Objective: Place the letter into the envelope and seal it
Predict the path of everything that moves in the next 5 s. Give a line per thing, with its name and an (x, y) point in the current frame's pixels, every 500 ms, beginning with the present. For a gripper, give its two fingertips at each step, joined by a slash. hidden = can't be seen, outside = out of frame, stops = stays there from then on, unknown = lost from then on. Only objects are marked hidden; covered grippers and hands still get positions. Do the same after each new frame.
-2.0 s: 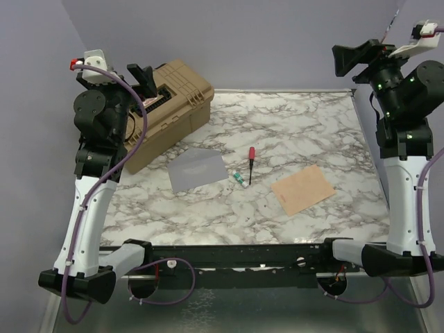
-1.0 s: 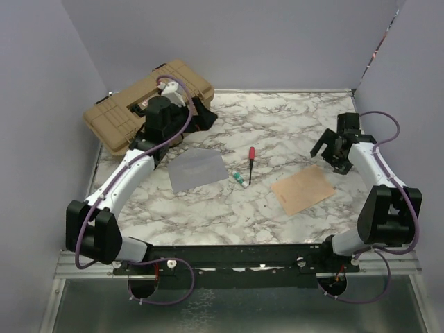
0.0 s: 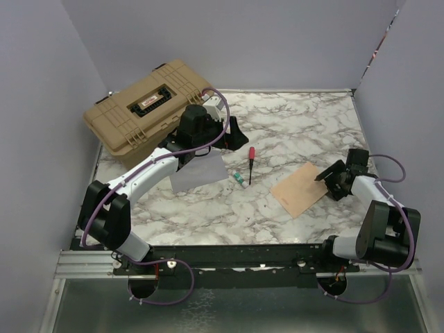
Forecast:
tan paper letter: (301, 189) (292, 189) (288, 190) (284, 191) (283, 190) (284, 187) (295, 147) (299, 106) (294, 94) (287, 95) (271, 104)
robot's left gripper: (230, 135)/(248, 139) (236, 137)/(253, 141) (240, 144)/(257, 147) (255, 166)/(270, 170) (271, 174)/(276, 176) (272, 177)/(275, 178) (255, 125)/(276, 132) (249, 98)/(266, 103) (274, 112)/(276, 113) (271, 102)/(271, 102) (261, 97)/(261, 97)
robot's right gripper: (317, 180)/(326, 193) (310, 176)/(314, 182) (304, 178)/(304, 178) (305, 171)/(305, 171) (299, 176)/(304, 182) (295, 178)/(295, 178) (313, 129)/(313, 129) (318, 87)/(318, 87) (314, 78)/(314, 78) (310, 90)/(309, 87) (305, 122)/(304, 104)

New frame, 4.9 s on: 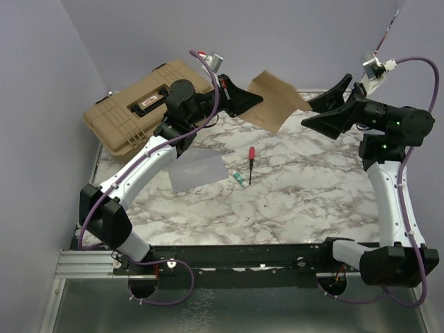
tan paper letter: (273, 101) (261, 116) (260, 134) (258, 138) (261, 136) (268, 127) (266, 131) (262, 140) (260, 127) (262, 110) (262, 103)
robot's left gripper: (262, 96)/(262, 96) (262, 107)/(262, 107) (263, 127)/(263, 127) (261, 125)/(261, 125) (236, 103)/(248, 116) (211, 101)/(229, 109) (250, 119)/(259, 139) (258, 136)/(259, 139) (257, 132)/(257, 132) (259, 110)/(259, 110) (258, 102)/(258, 102)
robot's right gripper: (304, 119)/(302, 104) (305, 112)/(307, 95) (276, 129)/(276, 114) (272, 137)/(271, 135) (272, 130)/(272, 130) (275, 119)/(275, 119) (268, 122)/(268, 122) (265, 129)/(265, 129) (266, 125)/(269, 115) (268, 111)/(272, 107) (271, 100)/(270, 97)

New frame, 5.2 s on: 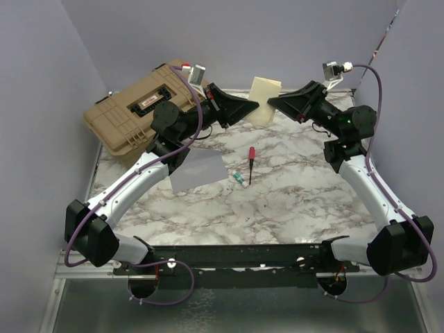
tan paper letter: (262, 102) (261, 106) (243, 123) (227, 136) (218, 144) (224, 163) (227, 176) (222, 175) (220, 183) (216, 187) (213, 186)
grey envelope: (197, 169) (197, 169) (197, 169) (196, 170) (195, 173) (195, 183) (206, 196) (207, 196) (208, 195) (210, 195) (211, 193)
robot's left gripper: (258, 102)/(258, 102) (228, 117)/(243, 118) (171, 184)/(191, 175) (166, 193)/(183, 183) (165, 195)/(182, 184) (165, 194)/(183, 184) (179, 185)/(196, 179) (182, 184)/(192, 180) (188, 192)/(188, 192) (190, 190)/(190, 190) (192, 191)/(192, 191)
robot's right gripper: (270, 98)/(269, 97) (268, 100)/(268, 100) (245, 132)/(245, 132) (231, 123)/(231, 123) (220, 143)/(220, 143) (223, 158)/(223, 158) (229, 167)/(229, 167) (222, 170)/(222, 170) (221, 176)/(221, 176) (214, 180)/(214, 180) (208, 180)/(208, 180)

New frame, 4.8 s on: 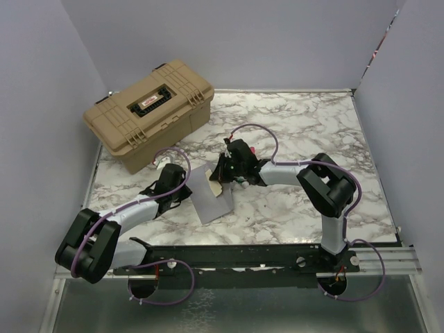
tan paper letter: (213, 184) (214, 189) (214, 192) (212, 193) (212, 194) (212, 194) (213, 195) hidden hidden hidden hidden
robot's left gripper: (191, 190)/(191, 190) (193, 191)/(193, 191) (193, 191)/(193, 191) (195, 192)/(195, 192) (191, 194)/(194, 192) (187, 197)/(193, 194) (194, 200)/(197, 199) (195, 200)/(198, 199) (181, 185)/(196, 178) (177, 173)/(196, 165) (187, 164)/(207, 160)
robot's right gripper: (210, 178)/(210, 178) (207, 181)/(214, 182) (208, 183)/(217, 185) (203, 186)/(211, 187) (215, 169)/(226, 169) (220, 182)/(229, 180) (211, 195)/(219, 194) (211, 193)/(220, 193) (233, 173)/(244, 170) (239, 183)/(247, 180) (243, 181)/(245, 181)

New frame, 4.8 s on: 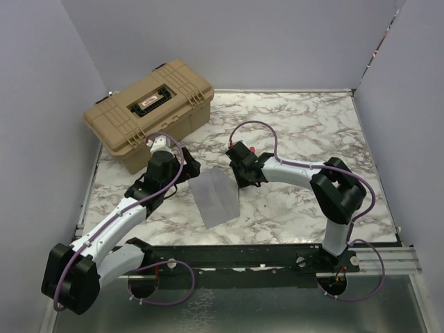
green glue stick: hidden hidden (234, 151) (234, 152) (233, 151) (235, 136) (231, 127) (223, 120) (215, 113) (215, 119) (218, 127)
robot's left gripper: (179, 170)/(199, 164) (200, 153)/(218, 152) (222, 138)/(236, 140) (234, 147)/(239, 147) (235, 151)/(236, 151) (237, 137)/(238, 136) (239, 118)/(239, 116) (238, 117)/(238, 116) (210, 105)/(210, 103) (215, 115)/(216, 113) (217, 122)/(218, 121)
robot's right gripper: (241, 183)/(245, 181) (242, 164)/(243, 163) (239, 155)/(240, 154) (233, 156)/(234, 154) (235, 157)/(236, 155) (237, 143)/(250, 135) (239, 124)/(242, 126) (244, 125)/(244, 125) (267, 116)/(268, 116) (282, 154)/(284, 155) (283, 171)/(286, 172)

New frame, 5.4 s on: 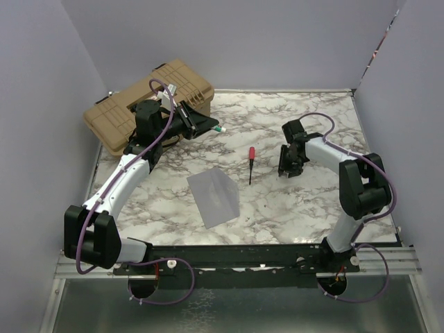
green glue stick: (218, 128) (224, 134) (227, 135) (228, 134) (228, 131) (222, 117) (215, 106) (215, 112) (217, 121) (219, 132) (220, 135)
robot's left gripper: (217, 123)/(218, 122) (223, 128)/(224, 127) (231, 131)/(232, 130) (231, 131)/(232, 130) (232, 128)/(232, 126) (221, 114)/(225, 112) (217, 110)/(220, 110) (218, 110)/(219, 110) (222, 128)/(223, 129) (223, 129)/(224, 130) (225, 133)/(226, 134)
robot's right gripper: (281, 174)/(289, 176) (267, 137)/(281, 137) (231, 135)/(240, 123) (227, 140)/(235, 129) (230, 135)/(232, 132) (221, 124)/(223, 123) (216, 117)/(217, 118) (215, 121)/(217, 121) (222, 117)/(231, 111) (215, 120)/(221, 118) (219, 124)/(219, 124)

